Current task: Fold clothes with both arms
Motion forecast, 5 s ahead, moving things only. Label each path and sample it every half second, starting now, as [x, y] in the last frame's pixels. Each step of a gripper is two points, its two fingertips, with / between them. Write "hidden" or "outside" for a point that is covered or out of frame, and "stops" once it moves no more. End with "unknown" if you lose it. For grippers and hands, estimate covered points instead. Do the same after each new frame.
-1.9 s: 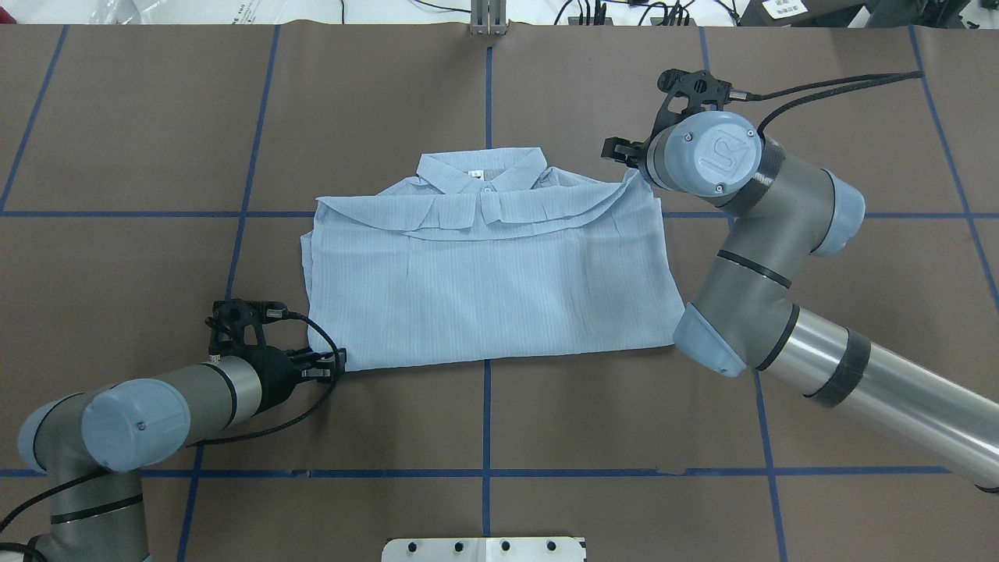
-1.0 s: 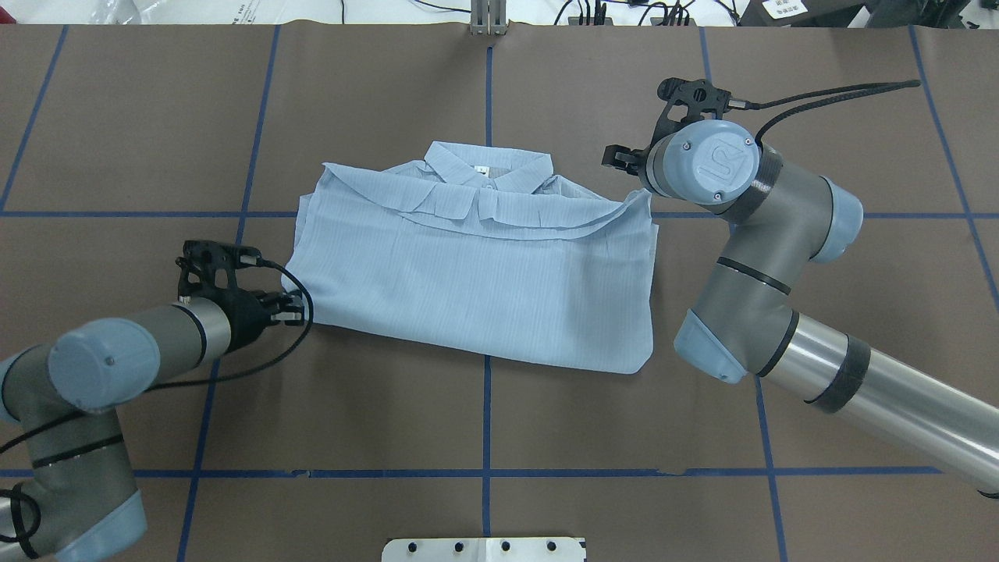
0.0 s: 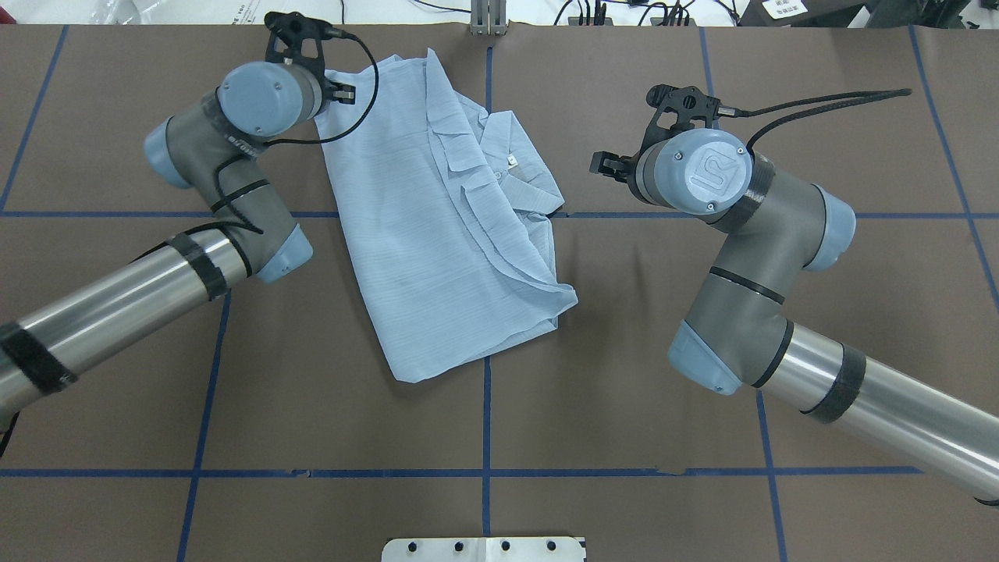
robot's left gripper: [324, 89]/[325, 89] [327, 57]/[329, 57] [282, 75]/[325, 87] [270, 92]/[320, 104] [274, 104]/[323, 115] [272, 106]/[321, 117] stops
robot's right gripper: [609, 169]/[664, 183] [597, 170]/[652, 185] [550, 170]/[603, 192] [516, 179]/[562, 202] [532, 193]/[568, 210] [535, 205]/[569, 219] [536, 210]/[568, 223] [547, 213]/[549, 214] [541, 205]/[541, 205] [539, 195]/[543, 198] [542, 195]/[551, 199]

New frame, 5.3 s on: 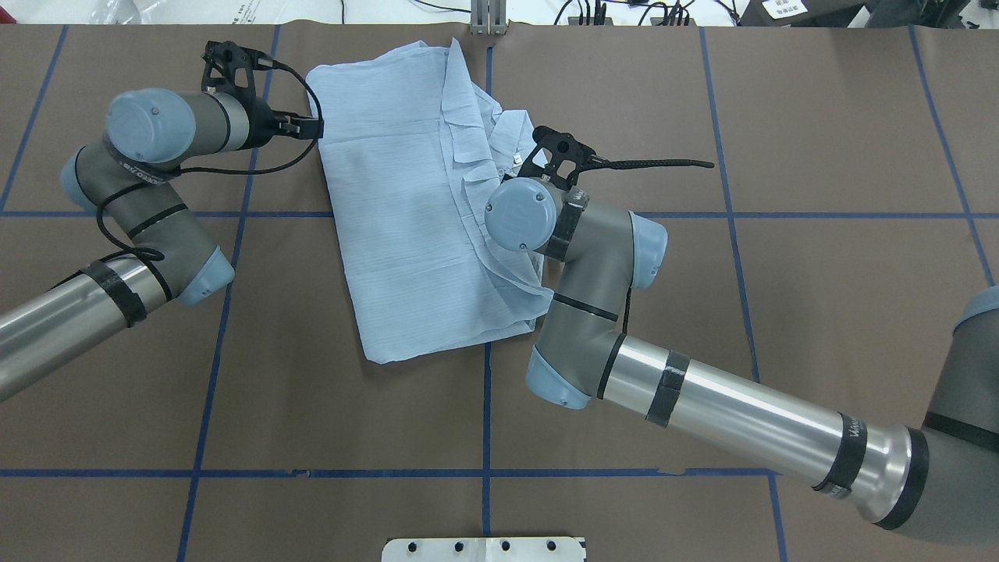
light blue collared shirt: [431, 206] [431, 206] [431, 206] [431, 206] [431, 206] [435, 206] [475, 224] [517, 244] stops
robot's left gripper: [272, 113]/[320, 125] [272, 114]/[321, 125] [272, 114]/[321, 125] [272, 114]/[320, 126] [272, 115]/[321, 126] [273, 117]/[321, 128] [278, 122]/[326, 132] [280, 123]/[328, 132] [286, 121]/[334, 131] [291, 129]/[337, 140] [275, 150]/[313, 168]
robot's right gripper: [541, 195]/[553, 200] [540, 196]/[555, 204] [542, 200]/[561, 209] [540, 200]/[564, 211] [546, 204]/[549, 205] [550, 204]/[553, 205] [613, 244]/[616, 246] [639, 258]/[642, 259] [616, 243]/[650, 255] [577, 244]/[636, 260] [554, 291]/[614, 301]

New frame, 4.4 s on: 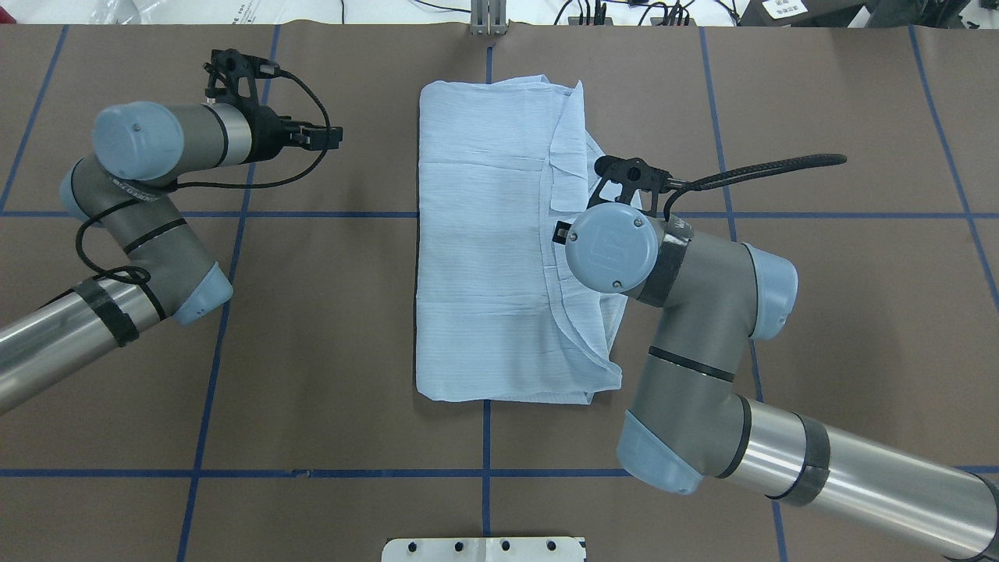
robot's left gripper: [293, 124]/[339, 135] [276, 151]/[315, 168] [277, 142]/[313, 163] stops
robot's right gripper: [581, 239]/[639, 256] [559, 282]/[619, 294] [535, 334]/[596, 333] [554, 349]/[612, 336] [575, 342]/[631, 325] [613, 338]/[670, 321] [611, 313]/[671, 305] [546, 301]/[598, 296] [547, 347]/[580, 337] [569, 356]/[580, 351] [578, 349]/[578, 349]

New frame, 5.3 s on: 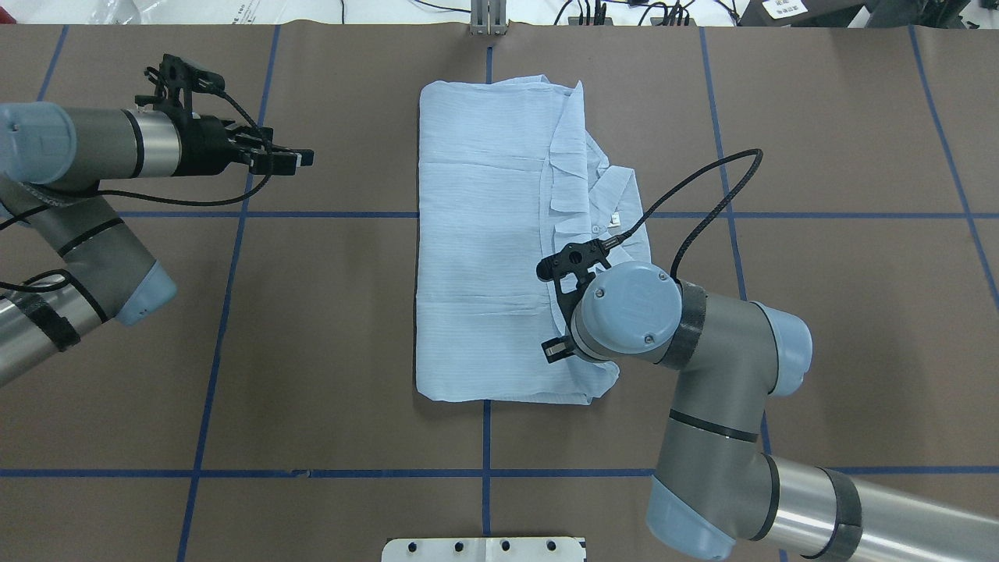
robot's left gripper: [275, 135]/[312, 157] [274, 134]/[312, 156] [274, 135]/[312, 156] [274, 135]/[311, 156] [267, 142]/[305, 163] [267, 148]/[304, 168] [262, 153]/[299, 173] [265, 149]/[301, 169] [291, 154]/[326, 170] [316, 207]/[362, 218] [356, 308]/[413, 311]
robot's right gripper: [580, 343]/[580, 343] [563, 345]/[583, 337] [563, 348]/[584, 340] [574, 342]/[575, 341] [624, 323]/[624, 323] [663, 339]/[663, 339] [651, 322]/[663, 325] [643, 246]/[704, 261] [668, 227]/[735, 237] [717, 253]/[779, 262] [723, 254]/[784, 263]

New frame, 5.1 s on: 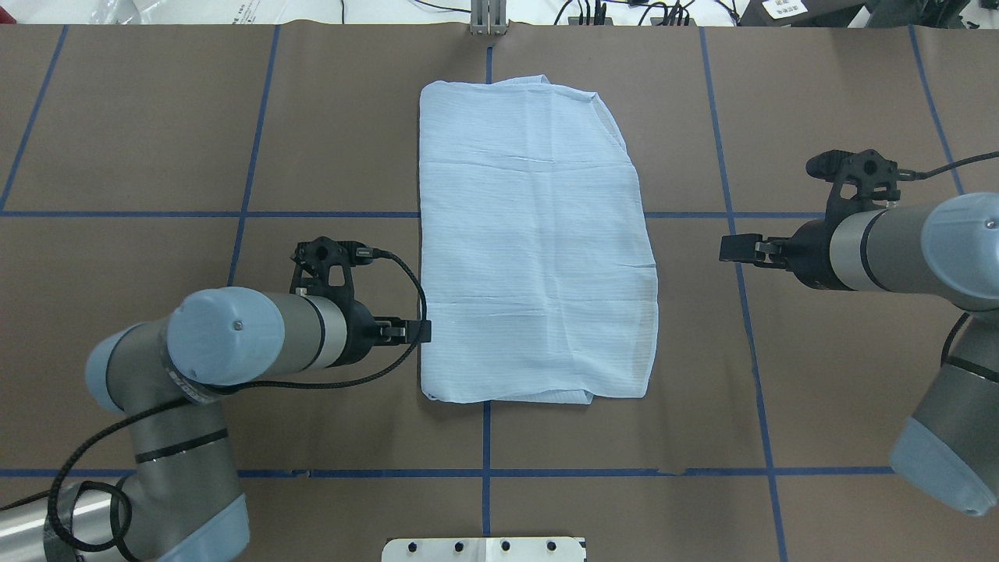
robot's left gripper: [367, 329]/[424, 330] [391, 367]/[441, 364] [401, 372]/[450, 367] [412, 385]/[455, 382] [424, 390]/[458, 388] [443, 385]/[447, 384] [443, 380]/[444, 380] stops
robot's right gripper: [722, 253]/[783, 263] [722, 252]/[782, 262] [723, 251]/[784, 260] [724, 251]/[785, 261] [724, 251]/[785, 260] [719, 251]/[780, 263] [660, 299]/[714, 325] [584, 348]/[629, 388] [564, 370]/[596, 404] [568, 374]/[595, 404] [570, 377]/[594, 404]

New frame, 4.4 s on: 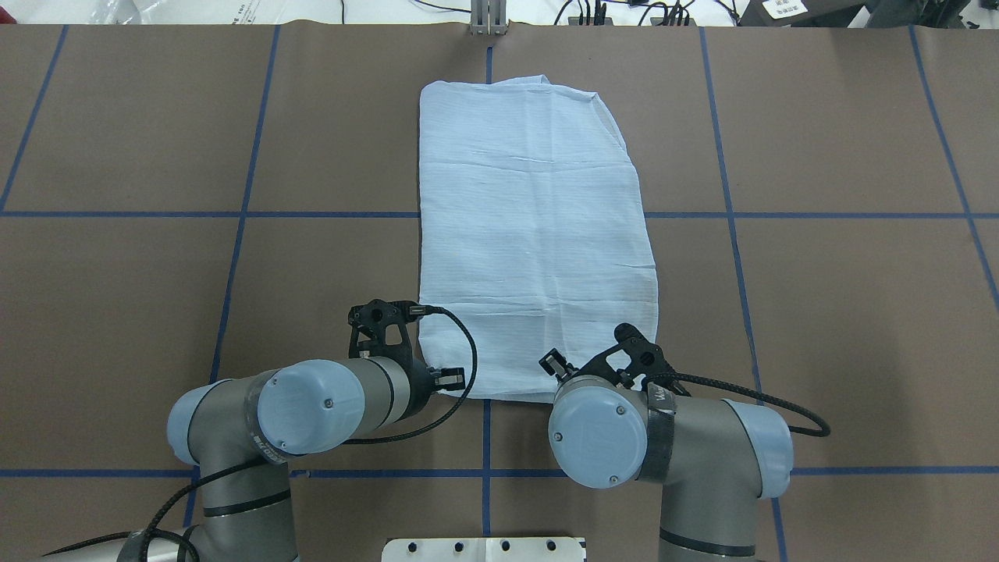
light blue collared shirt: [532, 245] [532, 245] [532, 245] [532, 245] [532, 246] [530, 253] [522, 273] [513, 289] [509, 270] [505, 252] [501, 241]
robot's left gripper: [444, 375]/[444, 375] [444, 375]/[445, 375] [443, 375]/[444, 375] [443, 375]/[444, 375] [448, 374]/[449, 374] [460, 393]/[461, 393] [445, 450]/[446, 450] [426, 374]/[427, 374] [408, 235]/[409, 235] [413, 159]/[414, 159] [404, 144]/[405, 144]
robot's right gripper: [568, 374]/[594, 403] [570, 376]/[594, 403] [568, 382]/[589, 406] [575, 391]/[575, 391] [576, 376]/[576, 377] [583, 387]/[583, 387] [601, 423]/[602, 424] [585, 334]/[585, 335] [575, 235]/[575, 235] [551, 176]/[551, 176] [533, 156]/[534, 156]

